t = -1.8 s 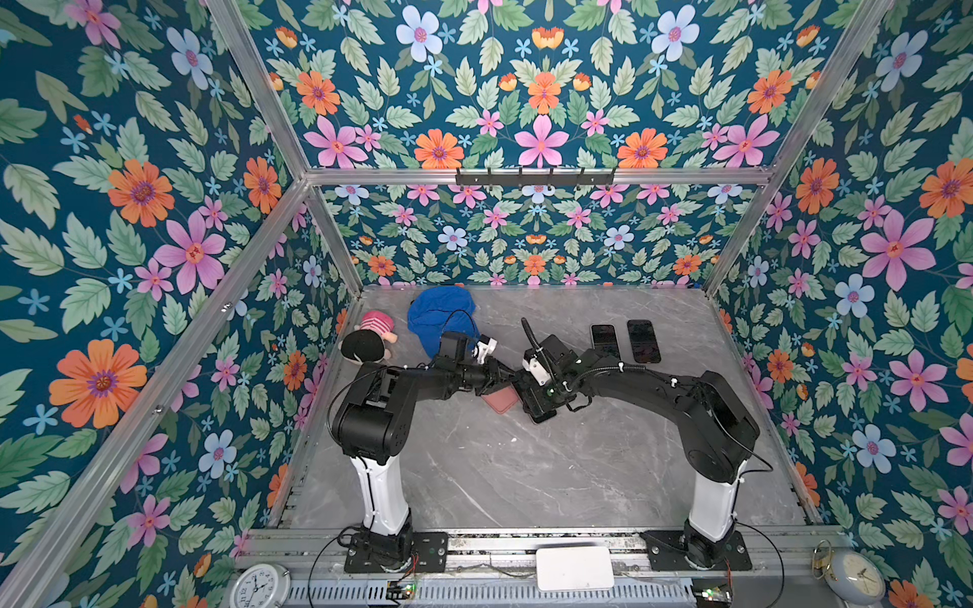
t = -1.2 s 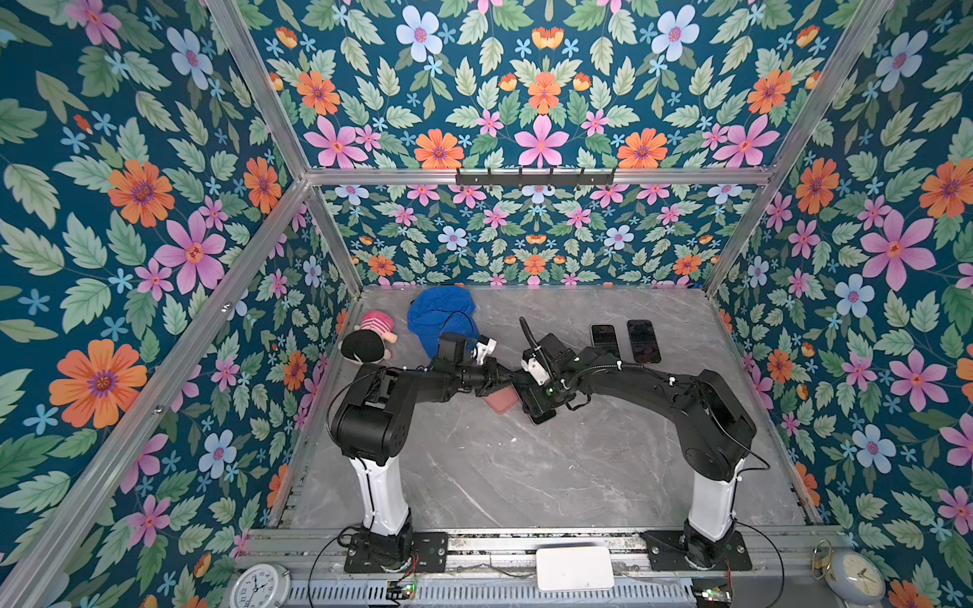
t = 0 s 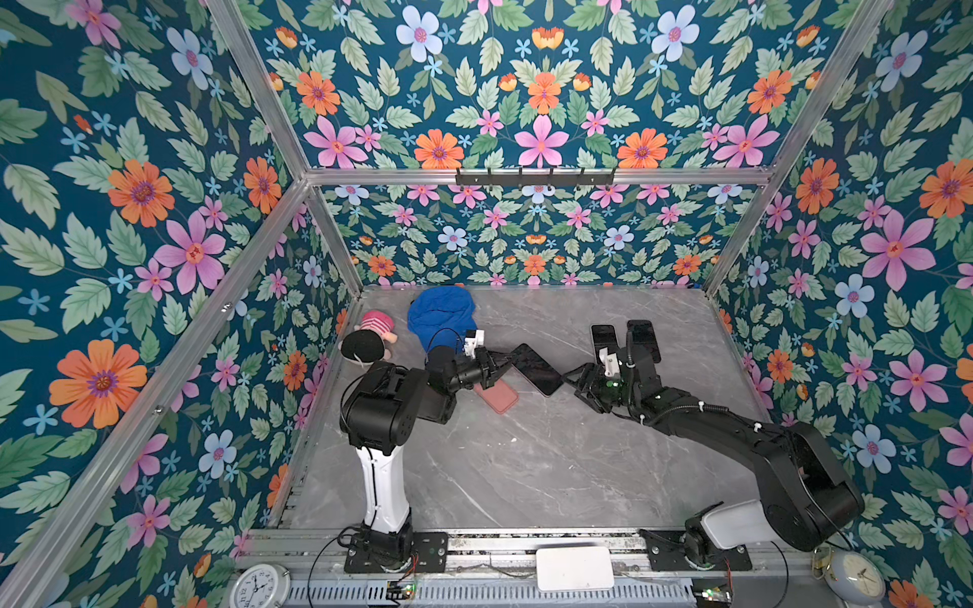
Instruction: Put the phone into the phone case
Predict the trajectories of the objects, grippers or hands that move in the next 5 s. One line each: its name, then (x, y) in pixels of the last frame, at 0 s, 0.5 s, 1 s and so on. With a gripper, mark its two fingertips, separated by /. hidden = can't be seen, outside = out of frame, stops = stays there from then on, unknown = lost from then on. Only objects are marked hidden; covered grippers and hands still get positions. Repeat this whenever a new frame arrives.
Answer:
pink phone case: (496, 392) (496, 392) (496, 392) (496, 392) (496, 391) (492, 388) (490, 381) (488, 374) (490, 374) (491, 374) (506, 379)
robot's left gripper: (515, 356)/(516, 355) (513, 349)/(513, 348) (511, 346)/(511, 345) (511, 347)/(511, 346) (504, 356)/(503, 347) (481, 363)/(490, 351) (471, 371)/(488, 360) (465, 370)/(483, 359) (459, 360)/(478, 350) (466, 362)/(482, 354) (486, 362)/(500, 356)
robot's right gripper: (563, 377)/(574, 391) (559, 366)/(562, 376) (554, 363)/(554, 368) (551, 365)/(551, 367) (554, 365)/(554, 367) (554, 368)/(554, 369) (549, 376)/(550, 378) (544, 378)/(544, 379) (543, 380)/(543, 381) (544, 381)/(545, 382) (550, 386)/(550, 387)

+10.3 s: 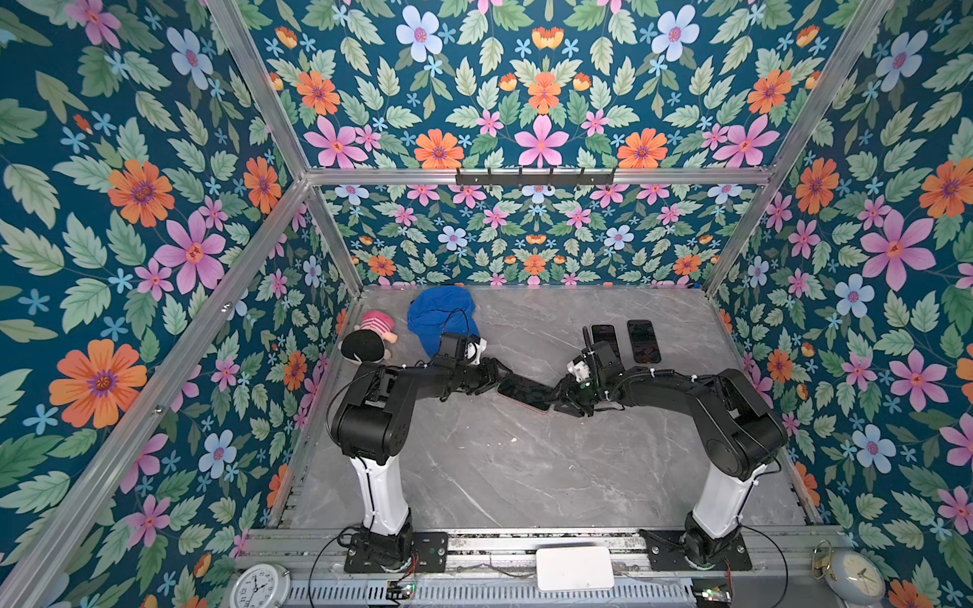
robot's left gripper: (500, 381)/(512, 374) (500, 381)/(512, 373) (501, 380)/(513, 373) (493, 382)/(508, 374) (495, 393)/(509, 385) (508, 399)/(520, 392) (511, 400)/(522, 393) (509, 407)/(520, 400) (512, 419)/(520, 413) (511, 422)/(519, 417) (510, 423)/(516, 420)

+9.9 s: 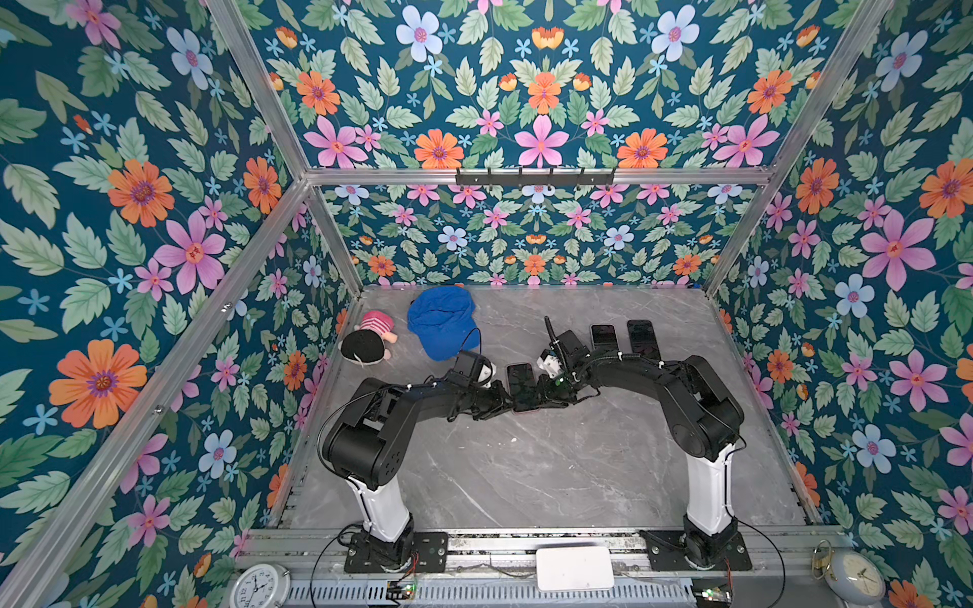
robot's right gripper: (530, 404)/(537, 405) (529, 407)/(546, 407) (534, 421)/(552, 408) (531, 420)/(546, 407) (533, 418)/(544, 409) (535, 420)/(544, 414) (529, 425)/(538, 419) stops

